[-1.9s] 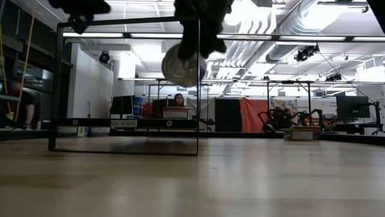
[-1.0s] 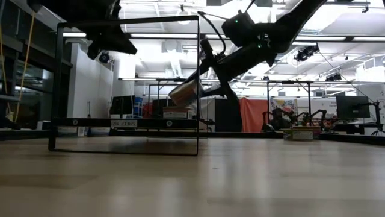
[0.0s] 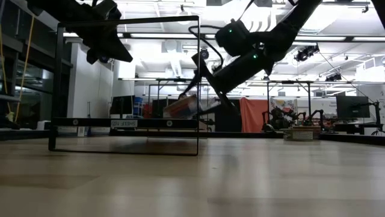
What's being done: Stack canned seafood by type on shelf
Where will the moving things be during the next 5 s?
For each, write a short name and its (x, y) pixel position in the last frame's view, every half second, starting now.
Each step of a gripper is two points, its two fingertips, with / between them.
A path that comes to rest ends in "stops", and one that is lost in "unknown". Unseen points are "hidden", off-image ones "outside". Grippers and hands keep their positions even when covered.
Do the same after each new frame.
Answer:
black metal shelf: (127, 86) (127, 86) (127, 86) (127, 86) (127, 86) (130, 86) (142, 86) (166, 87) stops
robot's left gripper: (131, 58)/(131, 58) (130, 59)/(130, 59) (121, 52)/(121, 52) (86, 104)/(86, 104) (66, 119)/(66, 119) (54, 138)/(54, 138) (76, 140)/(76, 140) (96, 137)/(96, 137) (96, 100)/(96, 100) (60, 84)/(60, 84) (84, 57)/(84, 57)
robot's right gripper: (181, 99)/(194, 117) (180, 96)/(195, 111) (186, 96)/(201, 106) (233, 104)/(234, 104) (270, 106)/(270, 106) (252, 90)/(252, 90) (249, 88)/(249, 88) (258, 74)/(258, 74) (257, 69)/(257, 69) (272, 54)/(272, 54) outside

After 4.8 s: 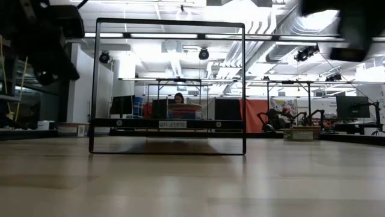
blue and pink seafood can: hidden hidden hidden hidden hidden hidden (380, 151) (369, 153) (363, 154) stops
robot's left gripper: (76, 72)/(76, 72) (55, 25)/(55, 25) outside (104, 47)/(104, 47) (104, 6)/(104, 6) (123, 14)/(123, 14) (177, 11)/(177, 11) outside outside (350, 52)/(350, 52) (343, 63)/(343, 63)
robot's right gripper: (378, 49)/(378, 49) outside outside outside outside outside outside outside outside outside outside

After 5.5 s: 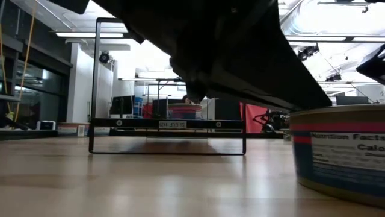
blue and pink seafood can: (355, 154) (344, 134) (331, 123) (321, 115) (317, 115) (315, 116) (315, 116) (315, 116) (315, 116) (316, 115) (328, 103)
robot's left gripper: (330, 93)/(330, 93) (291, 114)/(291, 114) (205, 162)/(205, 162) (169, 68)/(169, 68) outside outside outside outside outside outside outside
robot's right gripper: outside outside outside outside outside outside/(343, 16) (240, 43)/(322, 70) (248, 52)/(333, 75) (244, 90)/(345, 113) (266, 98)/(326, 110) (294, 90)/(334, 99)

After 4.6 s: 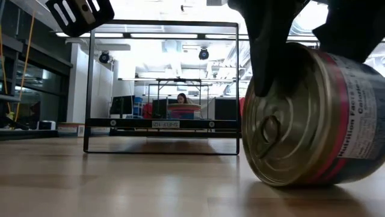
blue and pink seafood can: (316, 115) (331, 100) (339, 77) (346, 54) (340, 39) (277, 59) (214, 79) (187, 92) (184, 96) (180, 96) (180, 98)
robot's left gripper: outside outside outside outside outside outside (125, 13)/(125, 13) (130, 30)/(130, 30) stops
robot's right gripper: (273, 99)/(319, 109) (307, 83)/(345, 90) (371, 52)/outside outside (301, 26)/(318, 38) (217, 48)/(226, 59) (194, 69)/(197, 80) (188, 86)/(192, 97) (185, 86)/(191, 101) (178, 86)/(187, 100) (184, 88)/(195, 100)

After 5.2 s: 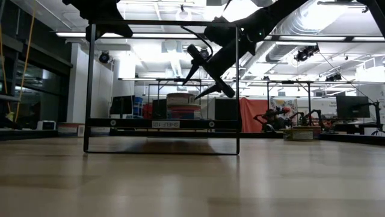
green tuna can: (298, 135) (298, 135) (298, 135) (298, 135) (298, 135) (297, 135) (297, 136) (312, 142) (330, 148) (248, 160) (248, 160)
robot's left gripper: (131, 32)/(131, 32) (131, 32)/(131, 32) (92, 52)/(92, 52) outside (1, 26)/(1, 26) outside outside outside outside outside (179, 14)/(179, 14)
robot's right gripper: (183, 87)/(194, 99) (198, 77)/(210, 88) (218, 85)/(229, 95) (282, 109)/(282, 109) (289, 117)/(289, 117) (302, 131)/(302, 131) (306, 138)/(306, 138) (341, 136)/(341, 136) (351, 147)/(351, 147) (260, 60)/(260, 60) outside

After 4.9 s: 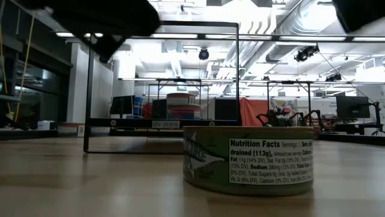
green tuna can: (248, 160) (248, 160) (248, 160) (238, 140) (229, 121) (226, 111) (232, 113) (221, 115) (215, 115) (220, 115) (222, 115)
robot's left gripper: (157, 5)/(157, 5) (200, 61)/(200, 61) (216, 114)/(216, 114) (204, 121)/(204, 121) (184, 126)/(184, 126) (183, 130)/(183, 130) (193, 163)/(193, 163) (173, 183)/(173, 183) (191, 163)/(191, 163) (28, 118)/(28, 118) outside
robot's right gripper: outside (337, 127)/(337, 127) (336, 143)/(336, 143) (280, 150)/(280, 150) (251, 76)/(251, 76) (240, 47)/(240, 47) (233, 38)/(233, 38) outside outside outside/(263, 39) (199, 49)/(244, 80)

